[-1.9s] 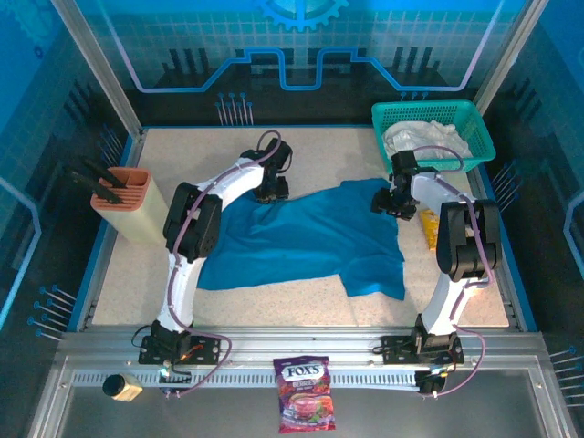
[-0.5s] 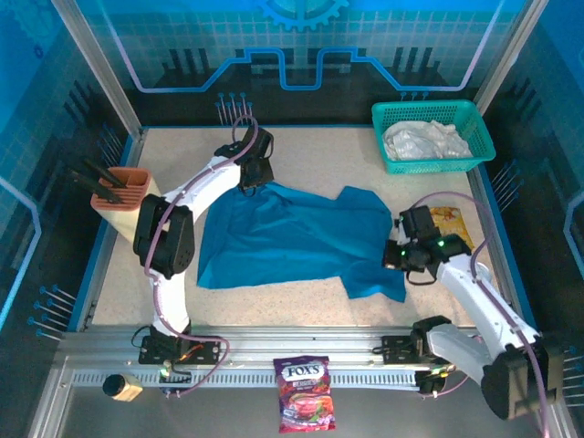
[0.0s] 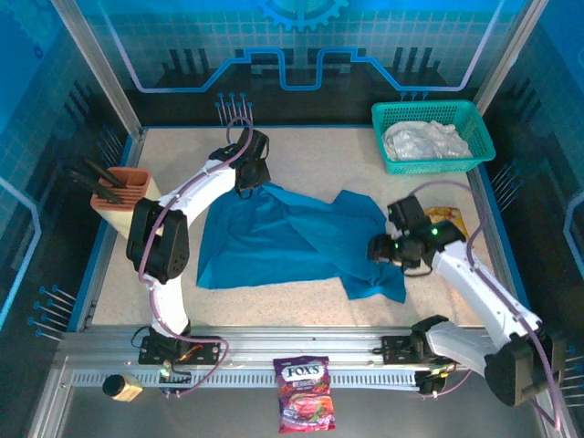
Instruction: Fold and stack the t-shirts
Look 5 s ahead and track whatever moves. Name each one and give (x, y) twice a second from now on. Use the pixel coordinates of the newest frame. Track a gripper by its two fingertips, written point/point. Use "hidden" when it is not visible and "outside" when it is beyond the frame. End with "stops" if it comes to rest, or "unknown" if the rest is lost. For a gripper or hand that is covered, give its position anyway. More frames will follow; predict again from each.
teal t-shirt: (300, 240) (300, 240) (300, 240) (301, 234) (302, 224) stops
robot's left gripper: (255, 179)/(255, 179) (254, 184)/(254, 184) (254, 189)/(255, 189) (251, 180)/(252, 180) (249, 172)/(250, 171) (251, 159)/(257, 158) (229, 162)/(253, 156) (221, 173)/(236, 169) (223, 173)/(238, 169) (225, 179)/(237, 176) (230, 177)/(230, 177)
robot's right gripper: (373, 253)/(394, 257) (357, 201)/(372, 202) (364, 202)/(365, 202) (365, 168)/(365, 168) (363, 139)/(364, 139) (340, 137)/(354, 131) (347, 154)/(364, 151) (347, 213)/(357, 212) (351, 222)/(359, 222) (352, 219)/(360, 219) (360, 225)/(367, 225)

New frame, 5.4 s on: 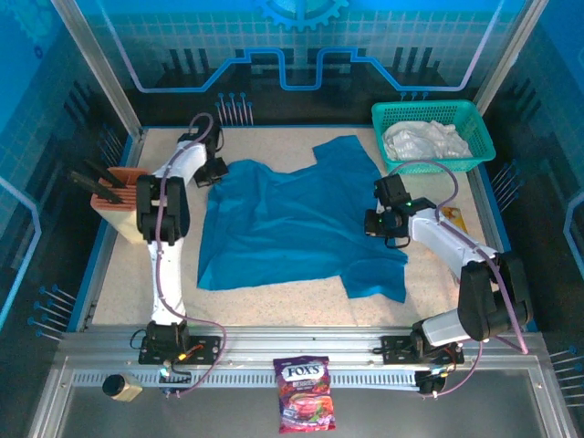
robot's left gripper: (213, 182)/(213, 182) (198, 177)/(198, 177) (190, 183)/(201, 173) (203, 166)/(208, 163) (227, 216)/(228, 216) (217, 220)/(217, 220) (198, 221)/(199, 221) (204, 221)/(204, 221) (200, 226)/(200, 226) (191, 226)/(191, 226) (209, 216)/(209, 216)
robot's right gripper: (369, 228)/(376, 228) (364, 230)/(369, 230) (362, 232)/(367, 233) (361, 232)/(367, 233) (361, 232)/(367, 233) (364, 234)/(370, 236) (366, 234)/(372, 235) (368, 232)/(374, 234) (370, 235)/(376, 237) (369, 235)/(378, 237) (373, 265)/(384, 268)

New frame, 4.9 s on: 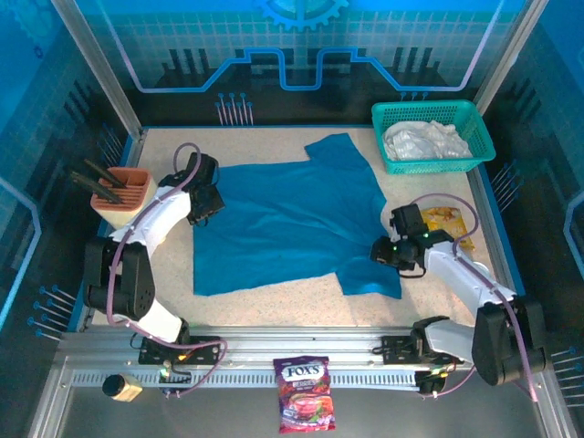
robot's left gripper: (208, 211)/(208, 211) (212, 224)/(212, 224) (215, 225)/(216, 225) (213, 231)/(214, 231) (210, 252)/(210, 252) (211, 250)/(211, 249) (210, 249)/(210, 249) (208, 248)/(209, 248) (207, 242)/(208, 242) (215, 253)/(215, 253) (217, 251)/(218, 251)
robot's right gripper: (375, 255)/(387, 259) (361, 277)/(371, 279) (331, 282)/(341, 283) (331, 257)/(345, 258) (359, 228)/(373, 230) (353, 219)/(365, 221) (356, 201)/(368, 203) (374, 215)/(388, 217) (382, 222)/(398, 224) (373, 238)/(384, 239) (361, 242)/(370, 242)

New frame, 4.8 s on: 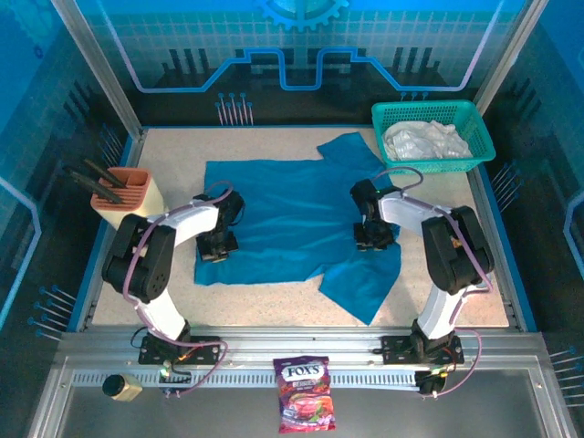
teal t-shirt: (303, 222) (304, 217) (304, 216) (304, 216) (304, 216) (304, 221) (305, 228) (305, 232) stops
robot's left gripper: (217, 259)/(218, 259) (214, 245)/(215, 244) (207, 242)/(207, 242) (208, 191)/(214, 190) (234, 189)/(239, 188) (236, 202)/(241, 201) (228, 220)/(231, 220) (220, 220)/(223, 219) (228, 176)/(232, 175) (234, 197)/(237, 196) (220, 213)/(223, 213)
robot's right gripper: (365, 248)/(374, 248) (362, 236)/(371, 236) (367, 236)/(376, 237) (357, 196)/(373, 197) (339, 191)/(352, 191) (342, 201)/(355, 201) (348, 216)/(361, 216) (343, 209)/(359, 209) (345, 182)/(356, 181) (348, 188)/(355, 189) (350, 201)/(356, 202)

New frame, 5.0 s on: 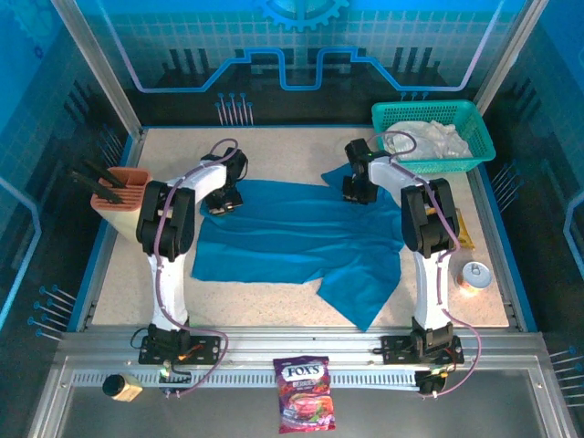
robot's left gripper: (220, 213)/(223, 213) (212, 180)/(223, 178) (197, 187)/(210, 184) (202, 183)/(215, 181) (206, 179)/(218, 178) (209, 181)/(209, 181) (203, 179)/(203, 179) (204, 182)/(204, 181) (202, 191)/(202, 191) stops
robot's right gripper: (350, 201)/(356, 202) (350, 183)/(361, 185) (359, 197)/(372, 198) (362, 200)/(375, 201) (364, 202)/(377, 203) (364, 200)/(378, 201) (350, 180)/(362, 180) (343, 181)/(351, 180) (327, 206)/(335, 205) (326, 164)/(339, 162) (333, 182)/(342, 180)

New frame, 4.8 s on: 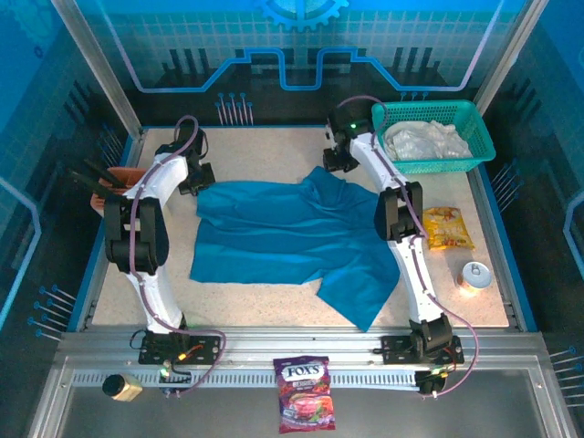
teal t-shirt: (301, 237) (301, 238) (301, 238) (301, 237) (301, 237) (301, 237) (301, 230) (310, 227) (326, 228) (319, 219) (297, 204)
robot's left gripper: (200, 187)/(201, 187) (201, 190)/(202, 190) (201, 191)/(201, 191) (201, 191)/(201, 191) (201, 191)/(201, 191) (201, 191)/(201, 191) (201, 181)/(201, 181) (172, 158)/(173, 158) (123, 174)/(123, 174) (74, 194)/(75, 194) (119, 147)/(119, 147)
robot's right gripper: (329, 169)/(341, 167) (345, 197)/(346, 197) (345, 187)/(356, 187) (347, 174)/(358, 173) (346, 177)/(356, 176) (350, 174)/(351, 174) (357, 167)/(358, 167) (390, 127)/(391, 127) (488, 132)/(489, 132) (522, 131)/(524, 131) (441, 62)/(442, 61)

